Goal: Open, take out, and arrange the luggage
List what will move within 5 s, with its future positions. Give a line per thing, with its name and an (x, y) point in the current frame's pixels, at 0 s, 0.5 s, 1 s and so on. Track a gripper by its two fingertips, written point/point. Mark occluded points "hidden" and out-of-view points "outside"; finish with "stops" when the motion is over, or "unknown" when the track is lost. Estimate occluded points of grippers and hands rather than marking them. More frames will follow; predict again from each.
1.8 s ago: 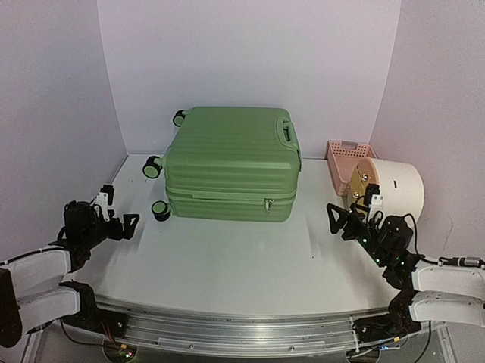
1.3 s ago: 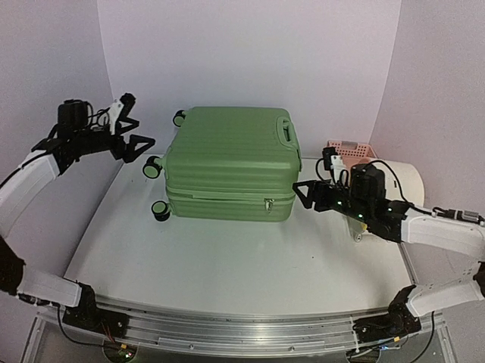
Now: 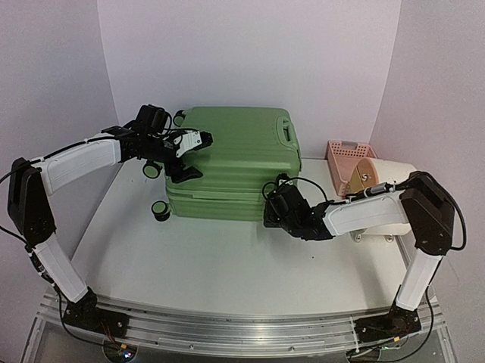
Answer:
robot's left gripper: (195, 149)/(202, 176) (195, 149)/(202, 176) (194, 150)/(200, 178) (164, 149)/(166, 174) (163, 153)/(165, 175) (166, 163)/(165, 172) (167, 162)/(166, 173) (168, 161)/(167, 173) (167, 160)/(166, 172) stops
robot's right gripper: (268, 208)/(279, 209) (274, 206)/(278, 206) (276, 205)/(276, 205) (277, 205)/(277, 205) (278, 205)/(278, 205) (280, 204)/(280, 204) (282, 202)/(284, 202) (286, 199)/(286, 199) (297, 198)/(297, 198) (305, 193)/(305, 193) (304, 183)/(304, 183)

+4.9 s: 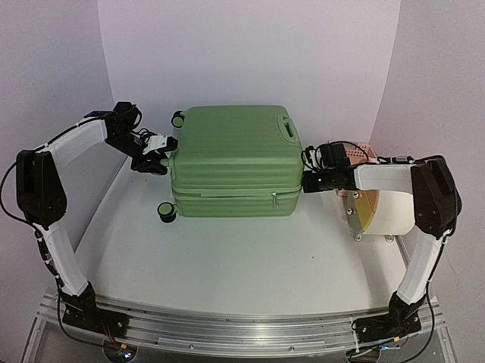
green hard-shell suitcase: (234, 162) (229, 162) (211, 168) (192, 174) (185, 177) (185, 177) (187, 178) (190, 180) (193, 182) (193, 185) (190, 187)
robot's left gripper: (164, 159)/(163, 171) (159, 158)/(158, 172) (156, 111)/(157, 136) (231, 140)/(242, 154) (222, 150)/(235, 165) (223, 167)/(229, 175) (223, 171)/(227, 174) (212, 184)/(214, 189) (208, 190)/(209, 195) (201, 196)/(201, 202) (195, 196)/(187, 220)
robot's right gripper: (304, 183)/(304, 183) (293, 176)/(293, 176) (276, 188)/(276, 188) (220, 215)/(220, 215) (213, 217)/(213, 217) (213, 218)/(213, 218) (222, 214)/(222, 214) (253, 201)/(253, 201) (271, 199)/(271, 199) (266, 185)/(266, 185) (258, 180)/(258, 180)

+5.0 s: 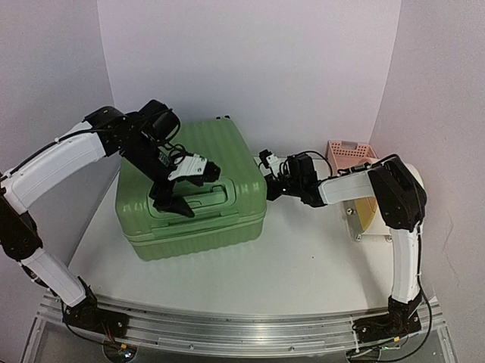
green hard-shell suitcase: (190, 187) (184, 189) (181, 191) (184, 191) (178, 191) (176, 191) (176, 191) (188, 184) (201, 175) (202, 170) (202, 170)
robot's left gripper: (201, 186)/(192, 216) (129, 125)/(141, 130) (107, 162)/(119, 165) (132, 143)/(142, 148) (239, 133)/(247, 144) (153, 106)/(165, 114) (69, 164)/(81, 163) (86, 184)/(96, 185) (118, 149)/(131, 151) (123, 137)/(142, 133) (135, 145)/(148, 145)
robot's right gripper: (257, 182)/(257, 182) (254, 190)/(254, 190) (247, 199)/(247, 199) (240, 224)/(240, 224) (206, 238)/(206, 238) (200, 237)/(200, 237) (199, 237)/(199, 237) (199, 237)/(199, 237) (196, 228)/(196, 228) (183, 218)/(183, 218) (184, 218)/(184, 218)

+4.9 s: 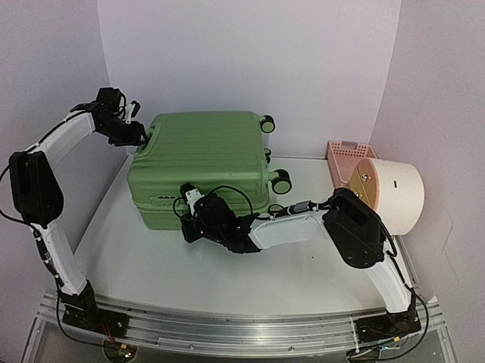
green hard-shell suitcase: (202, 170) (201, 170) (201, 170) (201, 170) (201, 167) (198, 165) (187, 163) (182, 163) stops
robot's left gripper: (135, 143)/(148, 142) (140, 149)/(146, 149) (139, 148)/(144, 148) (138, 146)/(144, 147) (139, 143)/(144, 144) (132, 133)/(147, 139) (248, 133)/(254, 162) (243, 153)/(246, 180) (242, 162)/(243, 176) (237, 166)/(237, 167) (242, 166)/(242, 166)
robot's right gripper: (183, 218)/(183, 218) (186, 218)/(186, 218) (232, 218)/(232, 218) (264, 213)/(264, 213) (269, 202)/(269, 202) (266, 196)/(266, 196) (249, 198)/(249, 198) (239, 201)/(239, 201) (237, 201)/(237, 201) (237, 201)/(237, 201) (243, 197)/(243, 197)

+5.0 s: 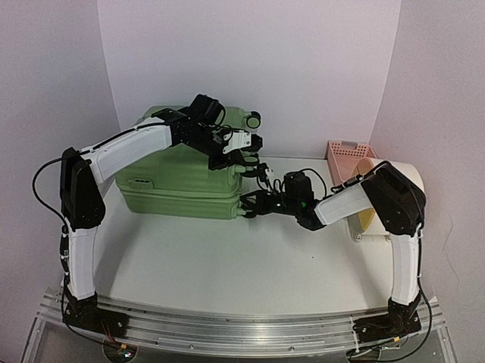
green hard-shell suitcase: (183, 162) (181, 162) (178, 164) (174, 167) stops
robot's left gripper: (242, 165)/(242, 166) (240, 165)/(240, 166) (218, 171)/(218, 173) (208, 169)/(206, 201) (208, 170)/(204, 204) (209, 185)/(205, 200) (208, 185)/(203, 201) (209, 184)/(204, 200) stops
robot's right gripper: (243, 197)/(243, 197) (240, 197)/(240, 197) (218, 210)/(218, 210) (200, 221)/(200, 221) (199, 222)/(199, 222) (198, 222)/(198, 222) (208, 218)/(208, 218) (198, 219)/(206, 215) (191, 220)/(197, 218) (189, 218)/(190, 218) (186, 219)/(186, 219)

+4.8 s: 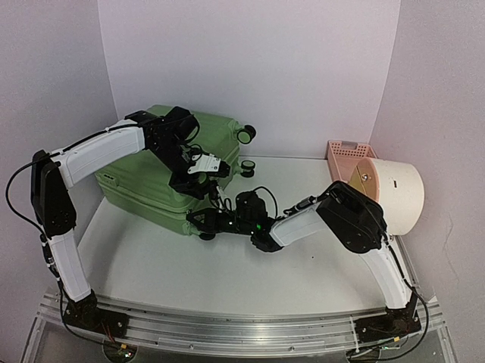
green hard-shell suitcase: (171, 166) (171, 167) (171, 167) (170, 168) (169, 169) (169, 169) (169, 169) (169, 169) (170, 170) (172, 174) (175, 177)
robot's left gripper: (207, 181)/(203, 197) (208, 182)/(203, 198) (208, 183)/(203, 199) (207, 183)/(202, 200) (200, 187)/(194, 204) (200, 186)/(194, 203) (200, 186)/(194, 203) (200, 186)/(195, 203) (201, 188)/(195, 205) (199, 194)/(191, 211) (186, 202)/(176, 219)
robot's right gripper: (187, 218)/(188, 218) (192, 217)/(192, 217) (197, 216)/(197, 216) (205, 207)/(205, 207) (216, 214)/(218, 215) (194, 214)/(201, 214) (191, 220)/(194, 221) (188, 222)/(188, 222) (196, 219)/(196, 219) (214, 203)/(214, 203) (253, 175)/(253, 175)

